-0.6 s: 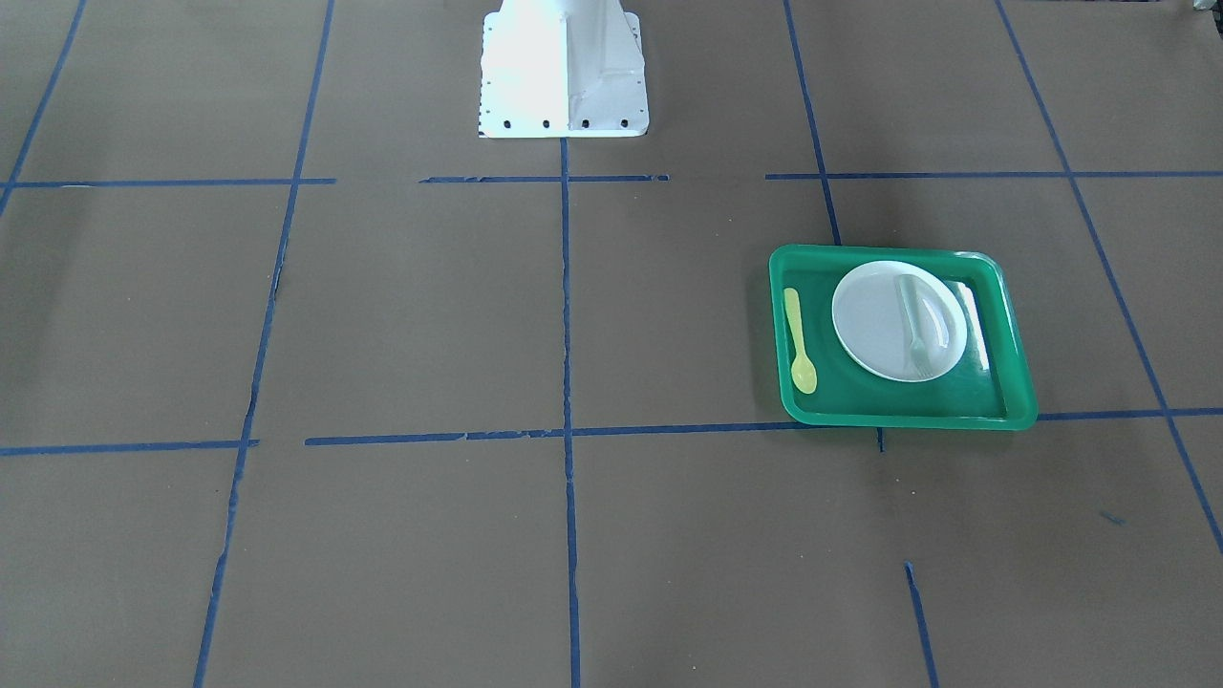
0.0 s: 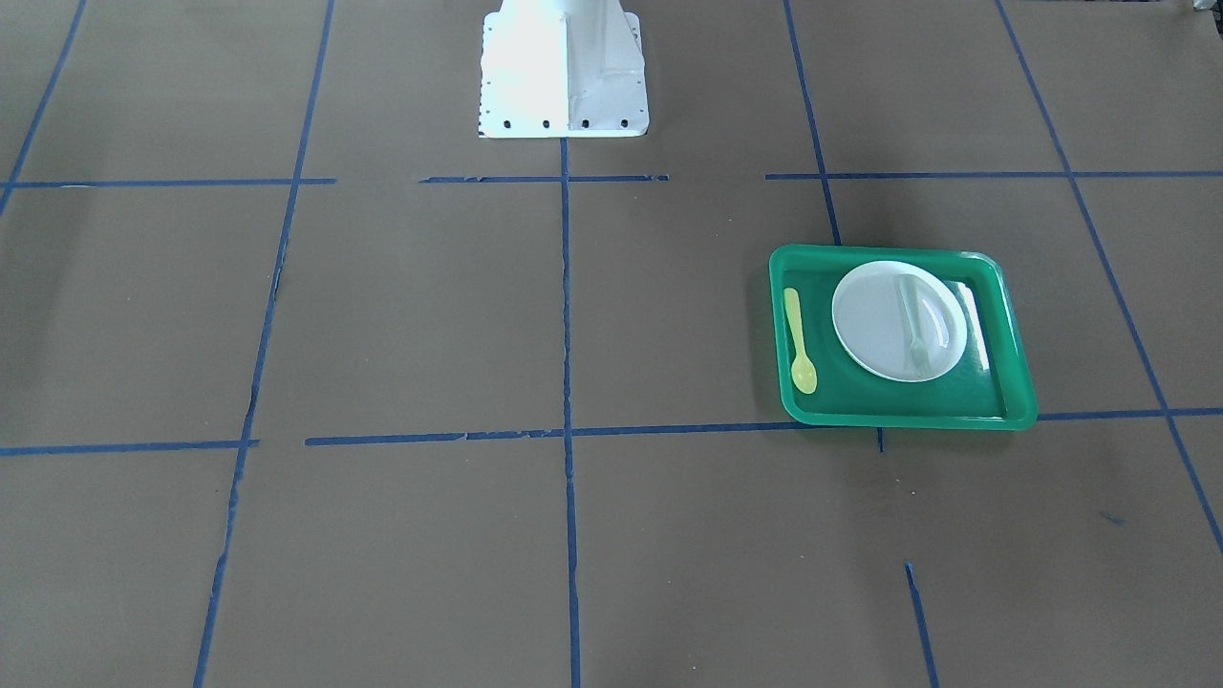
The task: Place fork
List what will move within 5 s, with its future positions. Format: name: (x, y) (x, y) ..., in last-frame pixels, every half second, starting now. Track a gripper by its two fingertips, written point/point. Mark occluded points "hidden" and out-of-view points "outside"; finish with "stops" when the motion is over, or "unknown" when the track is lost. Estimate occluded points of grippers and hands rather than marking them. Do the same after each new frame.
pale plastic fork: (913, 321) (913, 321) (913, 321) (913, 321) (913, 321) (913, 321) (913, 321) (929, 323) (959, 328) (988, 333) (987, 339)
robot's left gripper: outside outside/(1191, 260) (1088, 278)/(1017, 270) (991, 307)/(928, 302) (952, 316)/(893, 311) (940, 325)/(888, 321) (933, 329)/(891, 325) (919, 329)/(902, 328) (923, 317)/(912, 316) (984, 328)/(974, 328) (1000, 338)/(989, 338)

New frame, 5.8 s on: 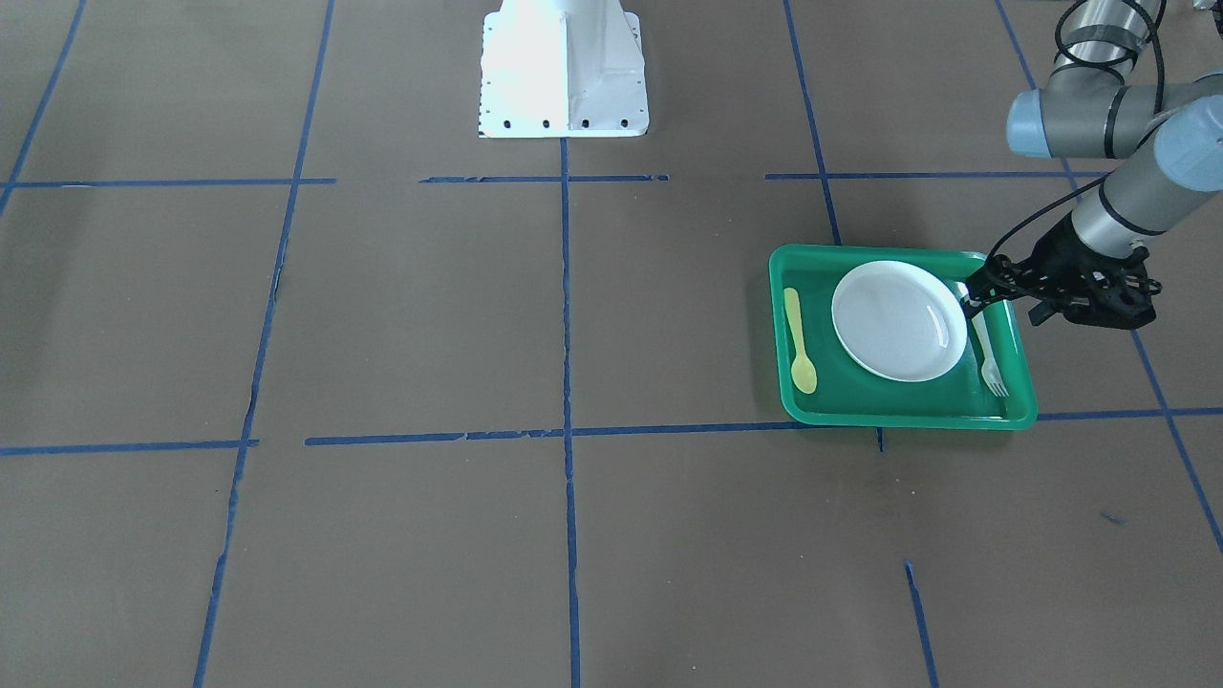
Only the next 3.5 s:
robot's left gripper: (1028, 323)/(967, 315) (1141, 329)/(1066, 312) outside outside outside stops

